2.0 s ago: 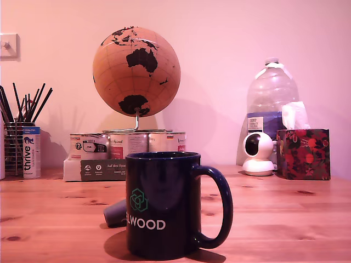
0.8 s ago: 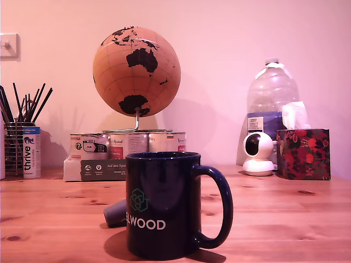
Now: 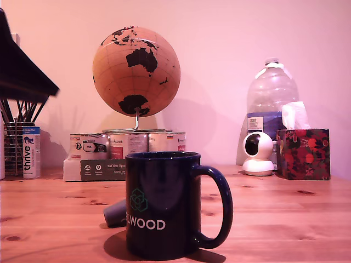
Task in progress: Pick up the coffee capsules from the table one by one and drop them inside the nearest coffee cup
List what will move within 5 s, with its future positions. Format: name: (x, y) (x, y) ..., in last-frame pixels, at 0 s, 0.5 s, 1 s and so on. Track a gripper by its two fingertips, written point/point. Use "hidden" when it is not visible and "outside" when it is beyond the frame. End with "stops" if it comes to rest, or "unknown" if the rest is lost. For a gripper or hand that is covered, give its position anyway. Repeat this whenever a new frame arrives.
dark purple coffee capsule: (119, 214) (119, 214) (119, 214) (119, 214) (119, 214) (119, 214) (119, 214) (119, 214) (121, 214) (117, 205) (106, 169)
gripper: (44, 101)/(55, 93) (50, 119)/(59, 117) (61, 136)/(71, 136) (83, 170)/(95, 173) (95, 179)/(107, 185) (106, 189)/(118, 197) (111, 209)/(123, 219) (117, 213)/(129, 222) (121, 215)/(126, 220) (120, 216)/(125, 220) (101, 176)/(107, 179)

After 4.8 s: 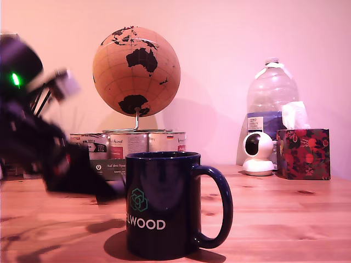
dark purple coffee capsule: (111, 190) (99, 137) (93, 93) (112, 90) (149, 118) (162, 139) (160, 153) hidden hidden hidden hidden
gripper: (111, 194)/(117, 197) (83, 156)/(90, 156) (84, 95)/(90, 90) (105, 88)/(111, 82) (145, 117)/(152, 113) (156, 153)/(164, 151) (154, 158)/(162, 155) (155, 142)/(174, 133) (157, 138)/(163, 135) (142, 71)/(142, 71) (108, 123)/(109, 123)

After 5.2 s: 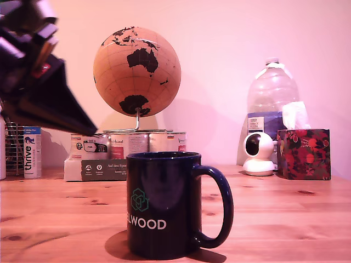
gripper: (95, 134)/(95, 134) (62, 151)/(62, 150) (54, 154)/(55, 154) (64, 133)/(64, 133) (74, 121)/(74, 121) (76, 107)/(83, 100) (92, 117)/(121, 91) (99, 147)/(132, 125) (105, 165)/(139, 147) (126, 164)/(158, 148) (133, 181)/(164, 167)

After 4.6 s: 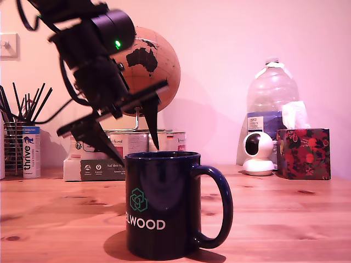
pale green coffee capsule: hidden hidden hidden hidden hidden hidden (133, 109) (123, 50) (95, 69) (111, 88) (139, 107)
gripper: (127, 168)/(158, 152) (135, 183)/(166, 170) (135, 199)/(166, 187) (135, 206)/(164, 196) (144, 204)/(159, 199) (139, 189)/(154, 187) (123, 117)/(134, 114) (119, 59)/(128, 53) (90, 85)/(98, 79) (100, 83)/(109, 75) (128, 126)/(138, 120)

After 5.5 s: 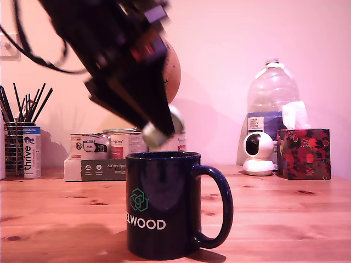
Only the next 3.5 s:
pale green coffee capsule: (163, 128) (160, 147) hidden hidden hidden hidden hidden hidden
gripper: (159, 139)/(171, 137) (155, 157)/(168, 158) (148, 158)/(173, 159) (156, 146)/(173, 147) (120, 86)/(120, 86) (36, 63)/(36, 63) outside outside

